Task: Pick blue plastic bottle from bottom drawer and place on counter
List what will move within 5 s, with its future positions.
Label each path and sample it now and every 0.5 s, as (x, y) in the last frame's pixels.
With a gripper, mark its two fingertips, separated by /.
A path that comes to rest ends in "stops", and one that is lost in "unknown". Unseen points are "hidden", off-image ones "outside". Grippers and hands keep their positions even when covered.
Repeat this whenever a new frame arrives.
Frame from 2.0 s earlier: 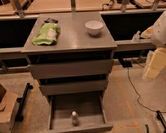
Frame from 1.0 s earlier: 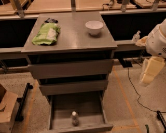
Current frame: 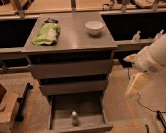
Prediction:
robot gripper: (128, 96)/(124, 59) (118, 97)/(119, 63) (115, 97)/(117, 64) (109, 101)/(113, 70) (100, 106)/(105, 78) (99, 108)/(105, 81) (96, 112)/(102, 85) (93, 114)/(99, 89) (91, 116)/(95, 92) (90, 117)/(95, 93) (89, 118)/(93, 95)

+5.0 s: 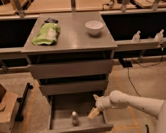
clear plastic bottle with white cap: (75, 118) (75, 118) (75, 118) (75, 118) (75, 118) (75, 118) (74, 118) (74, 116) (77, 114) (83, 110) (90, 99)
robot gripper: (89, 118)/(93, 95) (88, 120)/(92, 98) (88, 121)/(92, 100) (84, 122)/(87, 101) (79, 123)/(83, 103) (75, 124)/(79, 106) (71, 123)/(74, 108) (69, 119)/(72, 109) (73, 117)/(75, 108) (79, 112)/(81, 103) (85, 101)/(87, 92)

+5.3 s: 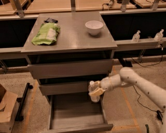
clear plastic bottle with white cap: (94, 92) (94, 88) (95, 81) (94, 70) (91, 56) (88, 46) (88, 35) (87, 21) (89, 16) (92, 17) (95, 18)
robot gripper: (90, 94)/(91, 84) (90, 91)/(91, 80) (90, 84)/(92, 72) (89, 74)/(91, 61) (85, 61)/(86, 45) (82, 52)/(84, 34) (82, 42)/(84, 24) (80, 27)/(83, 9) (82, 21)/(85, 5) (84, 20)/(88, 7) (86, 19)/(91, 9)

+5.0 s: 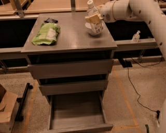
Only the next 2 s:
clear plastic bottle with white cap: (95, 18) (94, 21) (94, 24) (94, 26) (94, 28)
robot gripper: (86, 19)/(91, 9) (86, 22)/(91, 13) (86, 24)/(92, 15) (87, 25)/(92, 17) (87, 27)/(92, 19)

